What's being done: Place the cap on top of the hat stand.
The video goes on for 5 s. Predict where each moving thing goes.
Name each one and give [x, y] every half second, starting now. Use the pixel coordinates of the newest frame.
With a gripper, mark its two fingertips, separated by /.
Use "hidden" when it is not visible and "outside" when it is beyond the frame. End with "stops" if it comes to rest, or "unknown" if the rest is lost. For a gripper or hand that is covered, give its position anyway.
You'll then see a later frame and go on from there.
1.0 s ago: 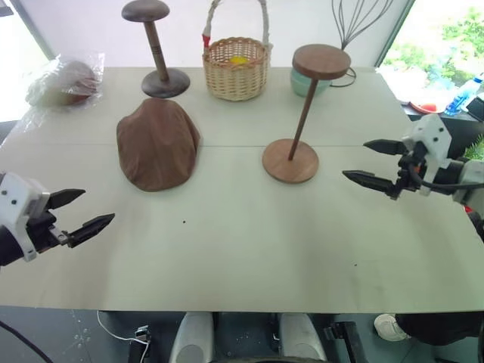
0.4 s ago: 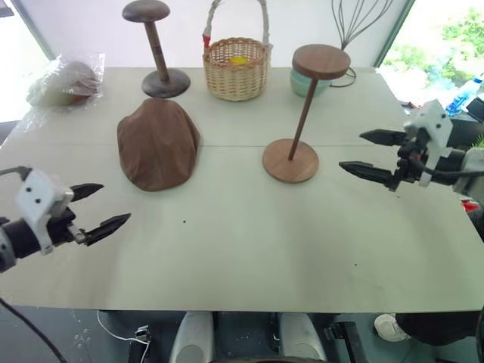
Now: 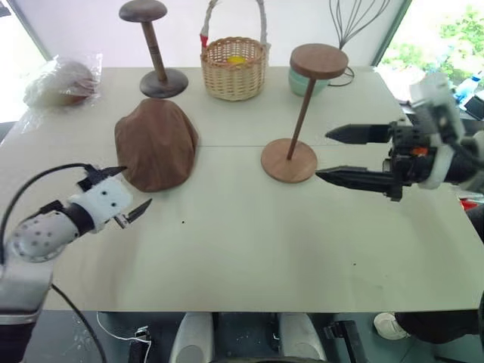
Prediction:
brown flat cap: [158, 144] [161, 143] [165, 140] [167, 138] [154, 133] [134, 50] [238, 0] [290, 23] [317, 46] [344, 70] [341, 73]
left gripper: [127, 167]/[152, 199] [143, 162]/[160, 188] [159, 153]/[166, 170] [176, 156]/[173, 160] [162, 152]/[160, 156] [138, 66]/[140, 73] [219, 10]/[217, 26] [259, 39]/[255, 56] [286, 66]/[280, 81] [312, 92]/[305, 107] [263, 47]/[266, 89]
right gripper: [324, 135]/[315, 173] [320, 131]/[309, 168] [318, 131]/[306, 167] [316, 132]/[302, 168] [319, 132]/[305, 167] [367, 116]/[348, 150] [405, 96]/[381, 132] [411, 94]/[385, 130] [413, 94]/[386, 129] [416, 93]/[387, 128] [408, 94]/[379, 130]

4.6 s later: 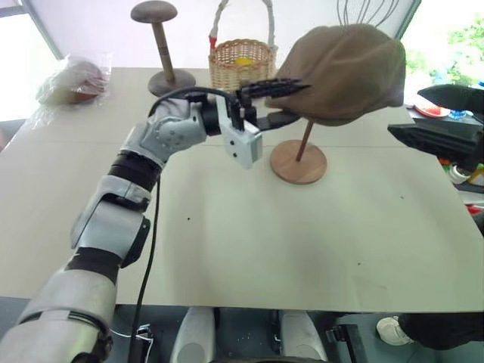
brown flat cap: [340, 74] [342, 73] [341, 72] [335, 71] [333, 70] [334, 69] [337, 58] [330, 31] [326, 41] [326, 69] [317, 82]
left gripper: [312, 85]/[302, 115] [250, 38]/[258, 83] [197, 15]/[214, 67] [184, 78]/[184, 107] [194, 91]/[190, 121] [196, 86]/[193, 116] [196, 81]/[195, 113] [193, 82]/[193, 114] [192, 80]/[193, 112] [192, 75]/[194, 108] [191, 76]/[193, 107]
right gripper: [417, 93]/[387, 128] [406, 95]/[377, 131] [386, 99]/[358, 140] [335, 110]/[311, 163] [317, 111]/[300, 151] [314, 105]/[302, 139] [316, 89]/[313, 104] [338, 40]/[333, 60] [349, 45]/[343, 66] [350, 80]/[345, 98] [361, 95]/[340, 126]

